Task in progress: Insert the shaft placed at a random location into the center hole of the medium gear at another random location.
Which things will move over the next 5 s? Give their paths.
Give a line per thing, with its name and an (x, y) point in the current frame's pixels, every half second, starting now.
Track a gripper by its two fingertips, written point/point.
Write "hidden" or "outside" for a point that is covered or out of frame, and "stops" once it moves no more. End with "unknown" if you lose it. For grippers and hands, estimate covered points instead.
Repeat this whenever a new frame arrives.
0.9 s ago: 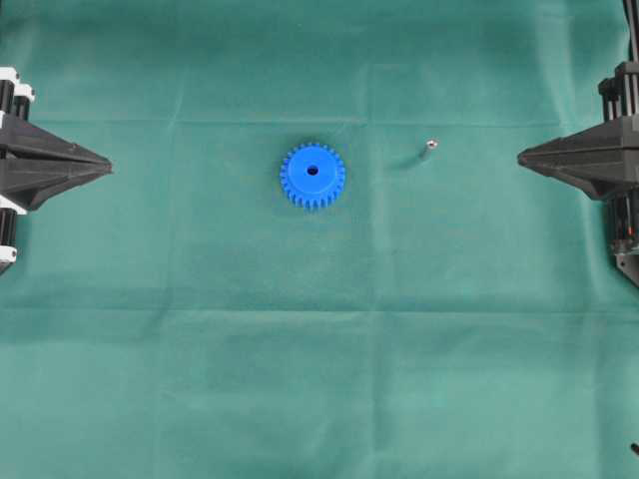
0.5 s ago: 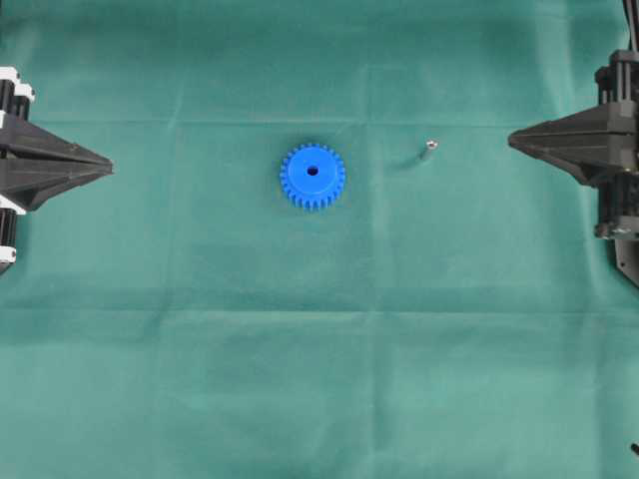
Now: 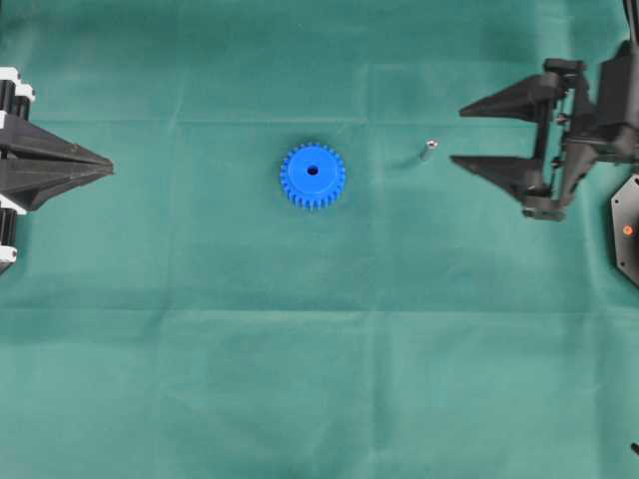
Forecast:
small metal shaft: (428, 150) (428, 150) (428, 150) (427, 149) (426, 148) (426, 136) (426, 125) (375, 138) (338, 148) (323, 154) (310, 159)
robot's right gripper: (443, 165)/(454, 102) (422, 166)/(437, 112) (418, 169)/(432, 118) (422, 145)/(424, 138) (421, 144)/(423, 136) (419, 122)/(422, 113) (420, 119)/(422, 111) (381, 125)/(383, 117) (310, 148)/(311, 139) (297, 151)/(299, 142) (299, 157)/(301, 149)

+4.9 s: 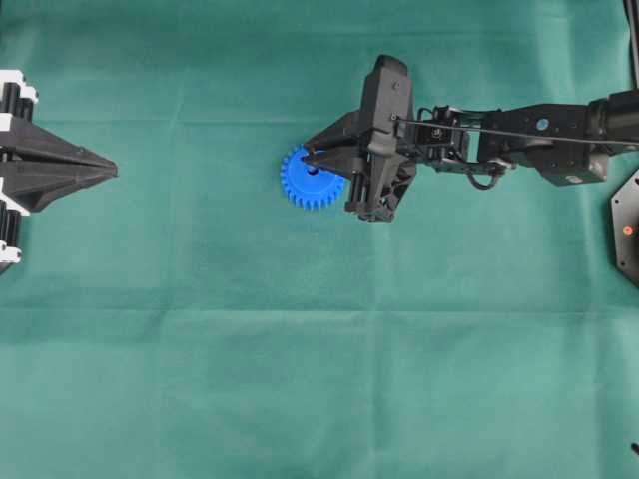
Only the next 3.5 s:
robot's right gripper: (299, 157)/(301, 148) (301, 161)/(302, 153) (301, 167)/(302, 159) (301, 169)/(302, 161) (296, 187)/(304, 142) (298, 185)/(308, 130) (344, 181)/(354, 123) (368, 183)/(377, 125)

